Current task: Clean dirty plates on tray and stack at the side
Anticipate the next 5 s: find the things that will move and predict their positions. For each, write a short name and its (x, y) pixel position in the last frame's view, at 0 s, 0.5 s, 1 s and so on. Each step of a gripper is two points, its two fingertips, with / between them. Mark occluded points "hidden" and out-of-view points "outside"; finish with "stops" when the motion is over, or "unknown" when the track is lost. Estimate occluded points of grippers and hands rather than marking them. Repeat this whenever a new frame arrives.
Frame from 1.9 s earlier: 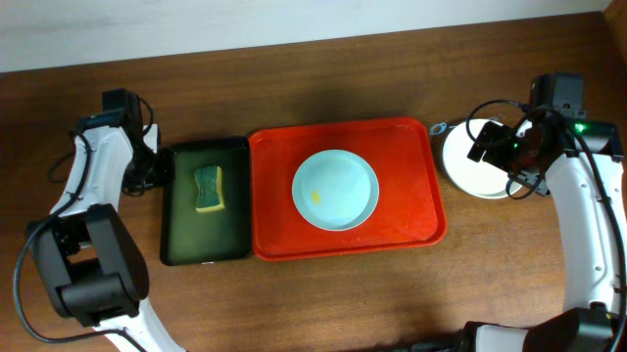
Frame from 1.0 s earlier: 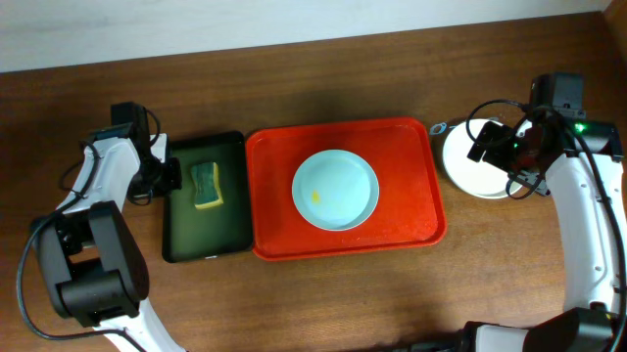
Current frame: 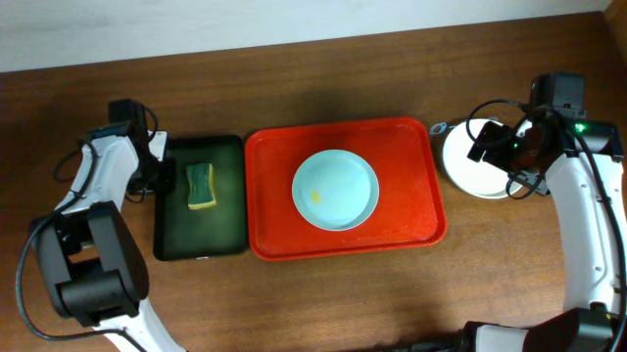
robot's left gripper: (153, 190)/(171, 189) (168, 158)/(192, 153) (134, 144)/(182, 130) (88, 175)/(135, 151) (82, 177)/(129, 153) stops
robot's right gripper: (477, 152)/(524, 175) (477, 152)/(524, 175) (418, 158)/(419, 159) (272, 218)/(287, 210) (271, 233)/(271, 233) (261, 248)/(261, 248) (255, 255)/(255, 255) (254, 255)/(254, 254) (258, 251)/(258, 251) (192, 178)/(221, 165) (183, 188)/(209, 178)

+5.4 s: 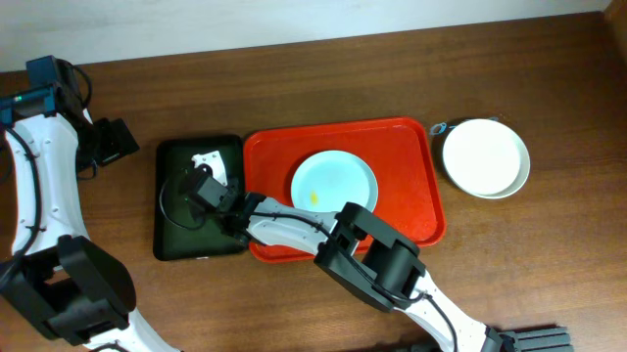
green and yellow sponge: hidden hidden hidden hidden (184, 196) (193, 204) (271, 194) (366, 179) (335, 199) (322, 207) (321, 206)
robot's left gripper: (82, 177)/(129, 153) (82, 177)/(129, 153) (82, 177)/(129, 153) (82, 177)/(129, 153) (82, 177)/(129, 153) (82, 177)/(129, 153) (82, 177)/(129, 153) (82, 177)/(129, 153) (150, 168)/(191, 145) (235, 159)/(279, 151) (306, 181)/(331, 180)
robot's right gripper: (192, 190)/(212, 183) (211, 195)/(227, 189) (212, 198)/(232, 190) (213, 202)/(223, 197) (196, 198)/(196, 198) (199, 204)/(199, 203) (290, 160)/(291, 160) (365, 175)/(365, 175) (329, 180)/(330, 180) (351, 167)/(380, 167) (378, 186)/(388, 186)

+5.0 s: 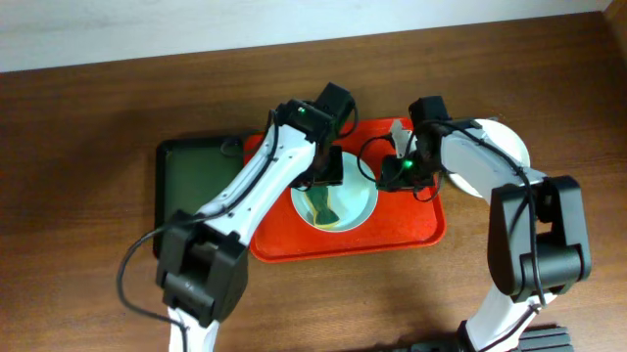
green and yellow sponge: (321, 206) (321, 206) (320, 209) (317, 205) (312, 193) (313, 194) (310, 197) (320, 188) (326, 190) (256, 182) (196, 189)
robot's left gripper: (306, 181)/(331, 180) (302, 193)/(327, 189) (314, 210)/(333, 208) (313, 202)/(313, 202) (321, 192)/(321, 192) (309, 193)/(309, 193) (314, 189)/(314, 189) (325, 199)/(325, 199) (306, 184)/(306, 184) (278, 174)/(278, 174) (194, 184)/(194, 184)
robot's right gripper: (378, 186)/(388, 186) (375, 182)/(378, 183) stops

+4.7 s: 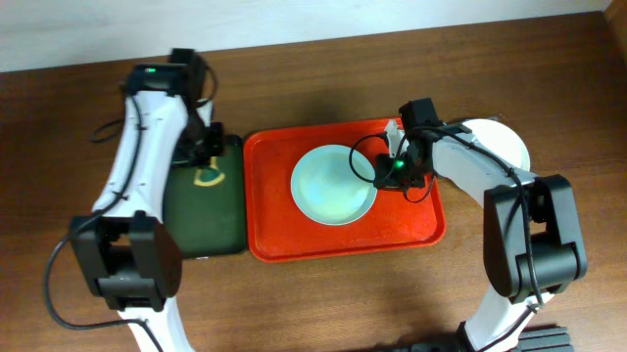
green and yellow sponge: (209, 173) (197, 191) (200, 195) (200, 195) (200, 195) (200, 195) (200, 195) (200, 195) (200, 195) hidden hidden
light blue plate: (334, 185) (334, 185) (334, 185) (333, 185) (333, 186) (317, 186) (288, 184) (254, 178) (216, 178) (195, 173) (246, 160)
robot's left gripper: (211, 167)/(211, 167) (195, 195)/(202, 194) (87, 143)/(136, 116) (74, 154)/(122, 124) stops
robot's right gripper: (374, 185)/(375, 185) (374, 185)/(375, 185) (368, 185)/(379, 186) (374, 187)/(374, 187) (370, 187)/(379, 189) (361, 186)/(362, 186) (335, 179)/(335, 179) (289, 169)/(289, 169) (262, 173)/(262, 173) (230, 160)/(230, 159) (229, 150)/(229, 150)

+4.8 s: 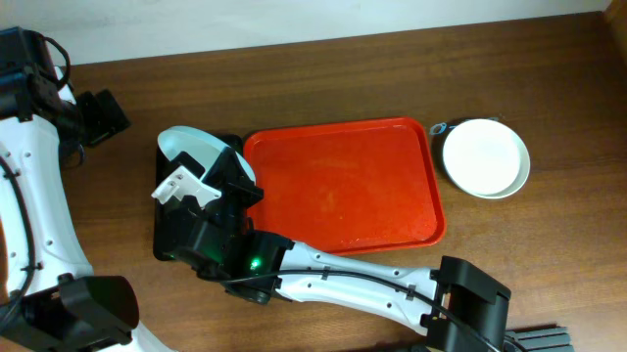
light blue plate: (206, 160) (306, 159) (406, 158) (506, 157) (502, 159) (499, 161) (496, 162) (487, 157) stops
robot's right gripper: (229, 150)/(229, 150) (249, 152)/(250, 152) (402, 103)/(402, 103) (549, 176)/(549, 177) (507, 164)/(544, 196) (536, 179)/(536, 179) (534, 192)/(534, 192) (439, 176)/(478, 191) (427, 175)/(467, 187) (433, 162)/(475, 172) (411, 167)/(462, 151)

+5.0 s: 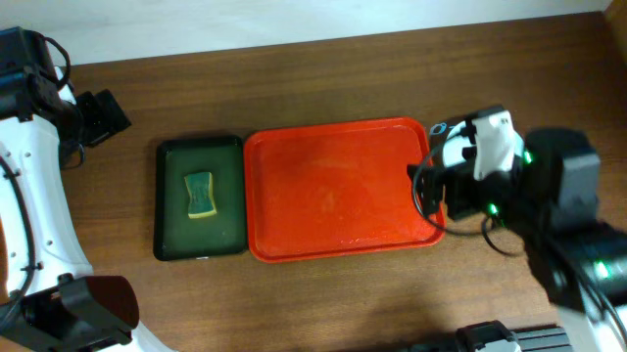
robot's left gripper: (74, 155)/(122, 124) (73, 155)/(122, 124) (73, 155)/(122, 124) (73, 155)/(122, 124) (73, 155)/(122, 124) (73, 155)/(122, 124) (73, 155)/(122, 124) (24, 156)/(83, 117) outside/(65, 239) (103, 329)/(150, 286) (91, 243)/(138, 224)
robot's right gripper: (411, 167)/(462, 151) (452, 185)/(517, 162) (510, 235)/(602, 202) (442, 198)/(507, 178) (417, 209)/(466, 196) stops

